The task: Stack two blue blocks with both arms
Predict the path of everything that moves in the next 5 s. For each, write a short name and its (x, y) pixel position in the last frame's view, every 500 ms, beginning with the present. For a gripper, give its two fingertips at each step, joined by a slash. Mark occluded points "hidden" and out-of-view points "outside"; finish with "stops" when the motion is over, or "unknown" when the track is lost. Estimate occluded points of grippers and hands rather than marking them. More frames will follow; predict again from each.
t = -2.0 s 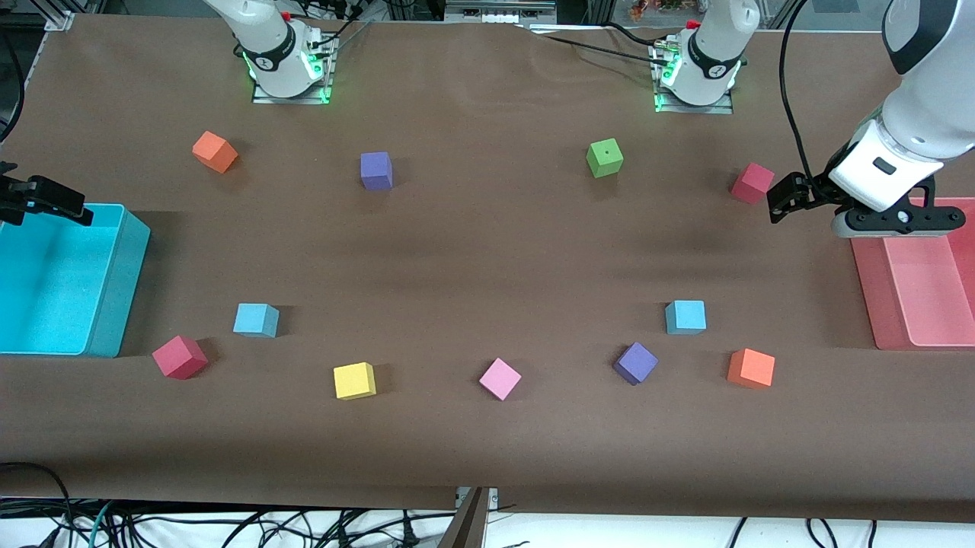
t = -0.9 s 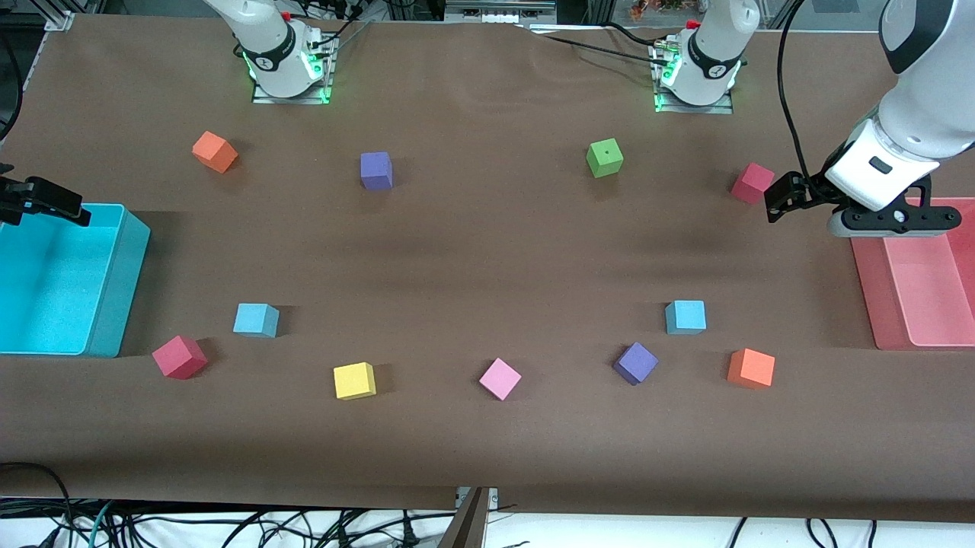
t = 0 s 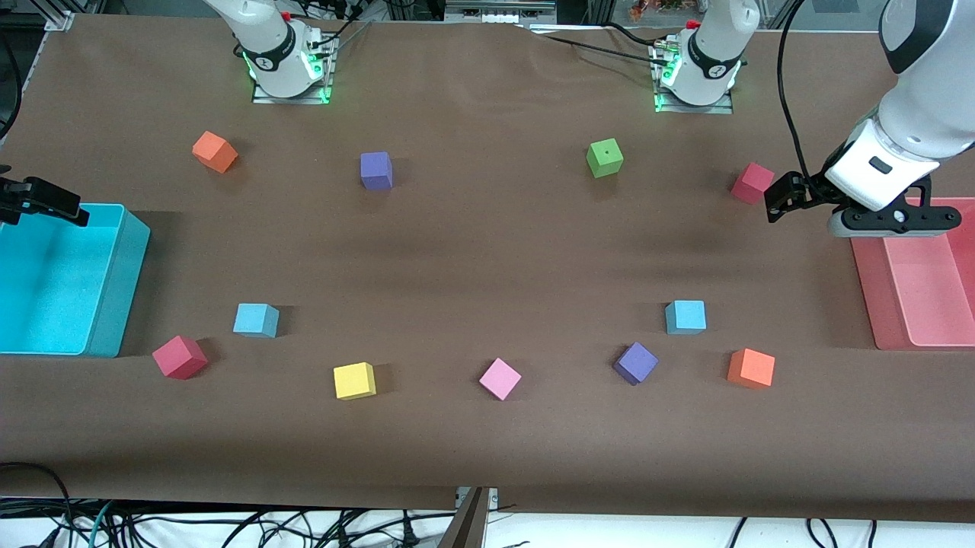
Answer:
light blue block: (256, 320) (256, 320) (256, 320) (256, 320) (256, 320) (256, 320) (256, 320) (256, 320) (256, 322) (303, 320) (412, 292)
robot's right gripper: (21, 218)/(84, 220) (21, 218)/(84, 220) (21, 218)/(83, 220) (30, 224)/(91, 226) (108, 278)/(159, 279) (188, 313)/(233, 313) (213, 320)/(255, 322) (229, 317)/(269, 320) (240, 317)/(270, 319) (266, 325)/(293, 325) (411, 279)/(438, 282)

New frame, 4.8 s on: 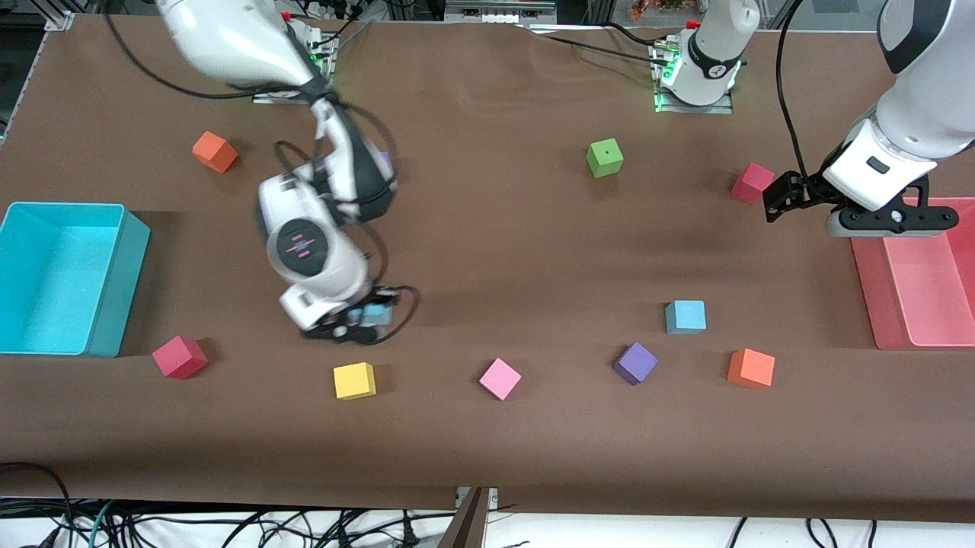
light blue block: (372, 312) (477, 259) (503, 247) (511, 244) stops
robot's right gripper: (356, 301)/(384, 303) (472, 254)/(499, 257) (501, 243)/(525, 246) (497, 241)/(530, 244) (469, 258)/(513, 254) (412, 296)/(447, 265) (416, 321)/(436, 281) (442, 310)/(452, 270) (460, 283)/(465, 242) (476, 284)/(472, 242) (477, 281)/(471, 241)

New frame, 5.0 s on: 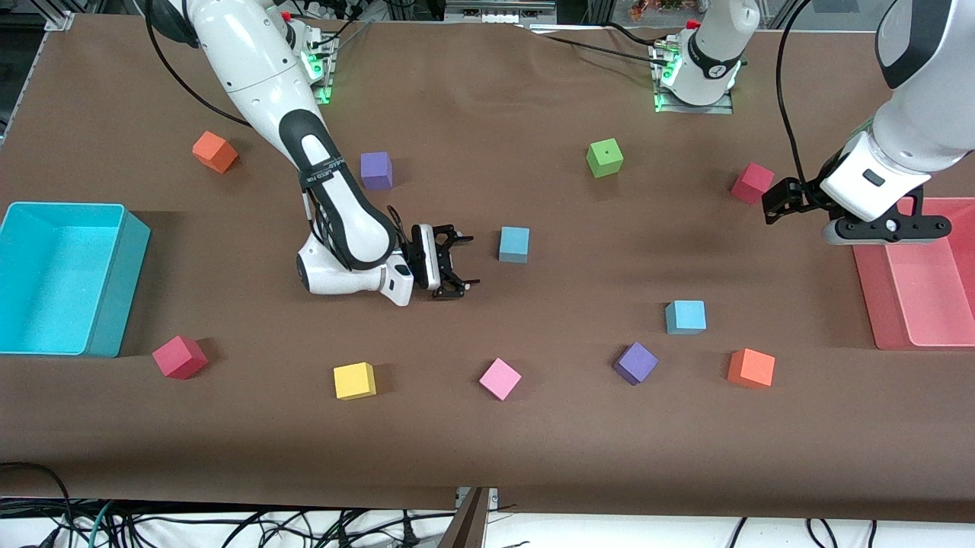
light blue block: (686, 317) (686, 317) (686, 317) (686, 317) (686, 317) (686, 317) (686, 317) (661, 300) (590, 272) hidden hidden
robot's left gripper: (769, 218)/(829, 217) (753, 234)/(809, 234) (710, 297)/(759, 298) (676, 307)/(720, 310) (669, 314)/(711, 318) (666, 315)/(707, 319) (671, 316)/(698, 318) (654, 300)/(681, 301) (576, 267)/(603, 265) (512, 242)/(539, 237) (495, 236)/(521, 231)
robot's right gripper: (477, 280)/(471, 241) (483, 276)/(477, 237) (491, 272)/(485, 234) stops

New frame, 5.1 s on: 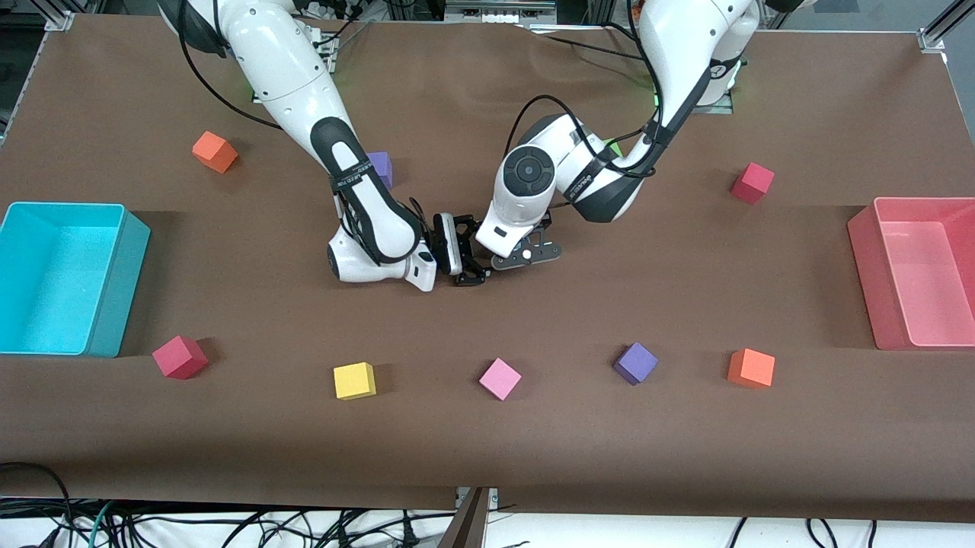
robot's left gripper: (497, 238)/(523, 233) (496, 241)/(525, 234) (491, 235)/(532, 226) (528, 206)/(575, 192) (571, 181)/(625, 169) (676, 196)/(736, 195) (779, 191)/(838, 196) (785, 188)/(845, 193) (803, 187)/(865, 190) (813, 187)/(876, 190) (818, 188)/(881, 189)
robot's right gripper: (497, 267)/(490, 230) (497, 267)/(490, 230) (494, 272)/(487, 234) (450, 299)/(441, 260) (390, 334)/(393, 289) (380, 343)/(408, 307) (257, 353)/(298, 332) (81, 324)/(142, 302) outside/(50, 230) (37, 196)/(99, 197) (64, 193)/(123, 199)

